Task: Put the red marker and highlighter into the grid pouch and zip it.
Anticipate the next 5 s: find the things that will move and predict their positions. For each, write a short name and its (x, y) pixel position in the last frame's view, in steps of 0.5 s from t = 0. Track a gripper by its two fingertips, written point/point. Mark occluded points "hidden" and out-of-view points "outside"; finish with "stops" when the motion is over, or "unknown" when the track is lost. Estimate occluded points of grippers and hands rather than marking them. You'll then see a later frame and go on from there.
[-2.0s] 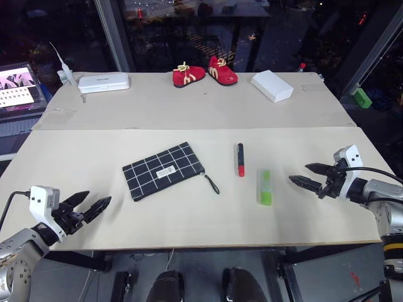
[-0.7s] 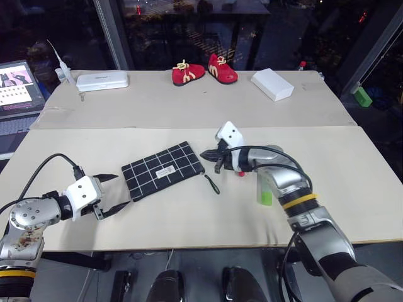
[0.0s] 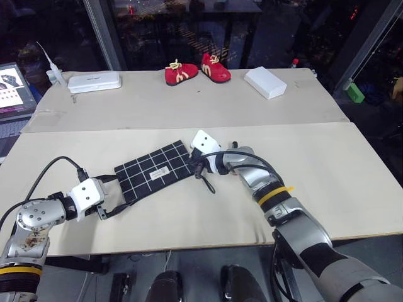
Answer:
black grid pouch: (156, 171) (156, 172) (157, 172) (160, 172) (160, 172) (164, 171) (165, 167) (167, 163) (177, 160) (173, 165) (176, 160)
left gripper: (122, 176)/(137, 199) (115, 179)/(126, 204) (107, 184)/(113, 211) (139, 171)/(145, 198) (130, 170)/(139, 196) (147, 164)/(152, 191) (149, 173)/(151, 185) (152, 177)/(151, 181) (157, 172)/(157, 176) (154, 176)/(154, 180) (156, 170)/(156, 174)
right gripper: (187, 162)/(186, 165) (186, 167)/(185, 171) (186, 170)/(186, 177) (188, 169)/(188, 176) (189, 169)/(189, 176) (192, 167)/(192, 175) (194, 167)/(194, 174) (199, 157)/(197, 164) (221, 132)/(209, 141) (228, 117)/(216, 124) (222, 131)/(211, 137)

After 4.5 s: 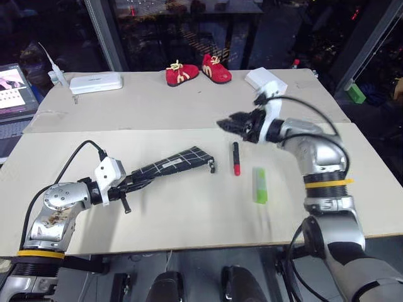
black grid pouch: (173, 165) (176, 160) (180, 155) (178, 153) (176, 155) (180, 154) (184, 158) (183, 160) stops
green highlighter: (263, 187) (263, 187) (263, 187) (263, 187) hidden hidden (263, 187) (262, 187) (260, 184) (264, 150) (233, 157)
left gripper: (154, 176)/(154, 180) (157, 170)/(156, 174) (159, 164)/(158, 168) (162, 166)/(161, 169) (165, 167)/(164, 171) (168, 165)/(167, 169) (168, 169)/(167, 173) stops
right gripper: (229, 116)/(216, 123) (222, 132)/(210, 138) (214, 147)/(205, 154) (198, 152)/(195, 155) (181, 163)/(179, 166) (176, 167)/(173, 173) (233, 160)/(224, 171) (261, 169)/(252, 182) (259, 175)/(254, 185) (262, 146)/(256, 152) (234, 153)/(229, 162)

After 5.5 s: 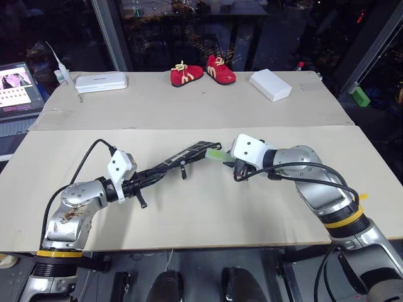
black grid pouch: (183, 157) (178, 161) (176, 162) (183, 157) (186, 162) (186, 162) (187, 163) stops
red and black marker: (238, 160) (238, 160) (238, 160) (238, 160) (238, 160) (238, 160) (239, 160) (243, 156) (243, 138) (226, 174) (218, 172)
green highlighter: (225, 158) (215, 163) (194, 164) hidden (195, 162) (195, 163) (195, 164) stops
right gripper: (227, 153)/(222, 163) (217, 159)/(214, 167) (193, 160)/(190, 168) (184, 156)/(179, 166) (231, 143)/(224, 164) (236, 147)/(227, 165) (239, 150)/(231, 165) (243, 149)/(238, 160) (248, 140)/(243, 145) (230, 171)/(229, 179) (224, 169)/(222, 177)

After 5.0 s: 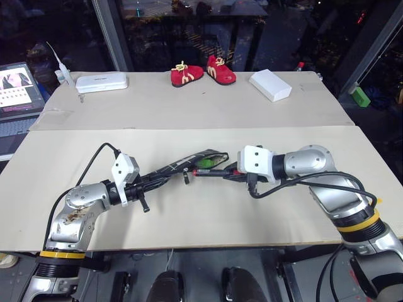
black grid pouch: (190, 164) (188, 165) (185, 165) (187, 165) (190, 165) (189, 163) (189, 162) (190, 162) (192, 163) (193, 165) (210, 179)
red and black marker: (218, 172) (218, 164) (197, 167) hidden (191, 167) (189, 165) hidden hidden hidden hidden hidden
green highlighter: (198, 165) (197, 165) (196, 165) hidden (207, 161) (206, 160) hidden hidden hidden hidden hidden
left gripper: (171, 176)/(170, 179) (171, 176)/(170, 179) (171, 176)/(171, 180) (173, 176)/(172, 179) (173, 176)/(172, 179) (172, 175)/(171, 179) (172, 175)/(172, 179) (174, 176)/(173, 179) (176, 177)/(176, 181) (178, 179)/(177, 182) (191, 188)/(190, 193)
right gripper: (224, 169)/(222, 177) (226, 159)/(224, 167) (198, 162)/(196, 171) (198, 164)/(195, 175) (229, 167)/(222, 183) (196, 172)/(187, 189) (182, 171)/(178, 180) (203, 164)/(201, 168) (238, 154)/(236, 157) (237, 162)/(229, 174) (280, 189)/(275, 203)

